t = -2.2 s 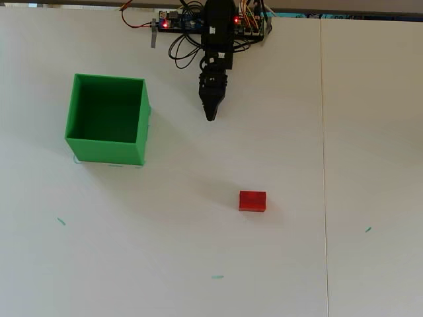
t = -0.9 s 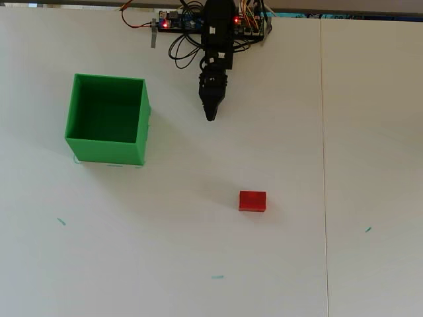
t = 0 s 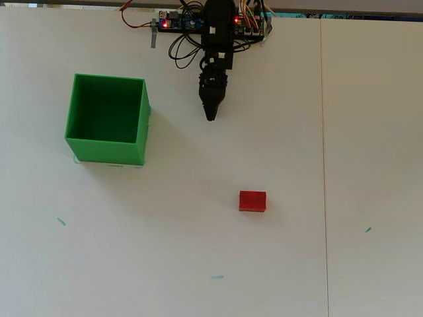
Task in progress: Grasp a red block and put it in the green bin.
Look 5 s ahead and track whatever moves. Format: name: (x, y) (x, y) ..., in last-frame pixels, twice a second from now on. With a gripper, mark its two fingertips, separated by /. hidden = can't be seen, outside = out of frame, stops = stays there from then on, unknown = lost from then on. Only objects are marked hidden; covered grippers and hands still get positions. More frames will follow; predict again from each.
black robot gripper: (210, 120)/(211, 119) (215, 129)/(217, 125) (215, 143)/(216, 135) (233, 170)/(231, 158) (241, 187)/(237, 173) (246, 189)/(243, 175) (252, 189)/(248, 174) (252, 193)/(249, 178) (249, 201)/(247, 185) (239, 207)/(239, 189) (242, 212)/(241, 192)

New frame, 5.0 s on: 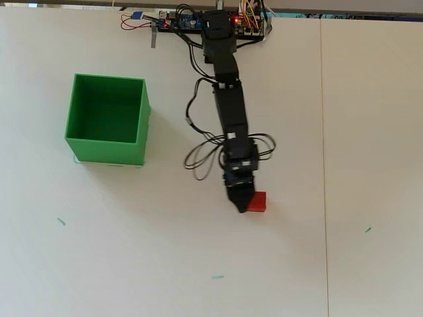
red block: (252, 201) (252, 201) (252, 201) (251, 200) (248, 198) (226, 179) (172, 133) (116, 104) (106, 109) (97, 143) (96, 141)
black robot gripper: (242, 212)/(241, 192) (278, 207)/(272, 189) (263, 212)/(259, 193) (254, 212)/(252, 194) (247, 211)/(246, 194) (221, 191)/(223, 176) (162, 143)/(169, 132) (103, 109)/(115, 103) (94, 106)/(107, 99) (99, 102)/(116, 91) (135, 81)/(148, 74)

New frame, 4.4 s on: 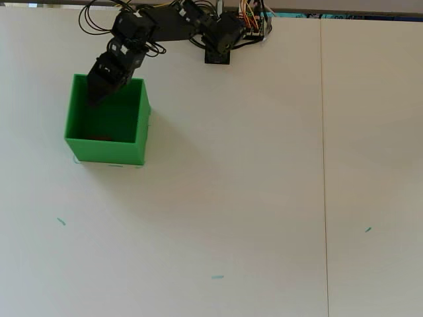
black robot gripper: (91, 106)/(109, 94) (128, 85)/(142, 78) (165, 64)/(174, 61) (190, 56)/(196, 54) (194, 75)/(200, 70) (195, 102)/(203, 94) (204, 113)/(211, 106) (209, 120)/(215, 114) (210, 121)/(216, 115) (209, 120)/(215, 113) (206, 119)/(213, 113)

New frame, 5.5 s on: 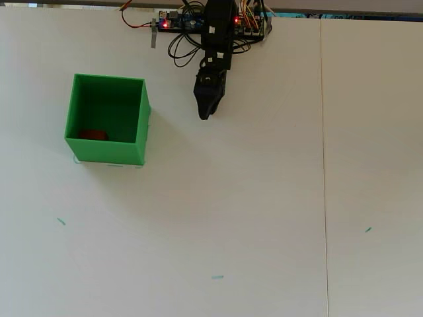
black robot gripper: (203, 119)/(211, 113) (212, 120)/(218, 114) stops

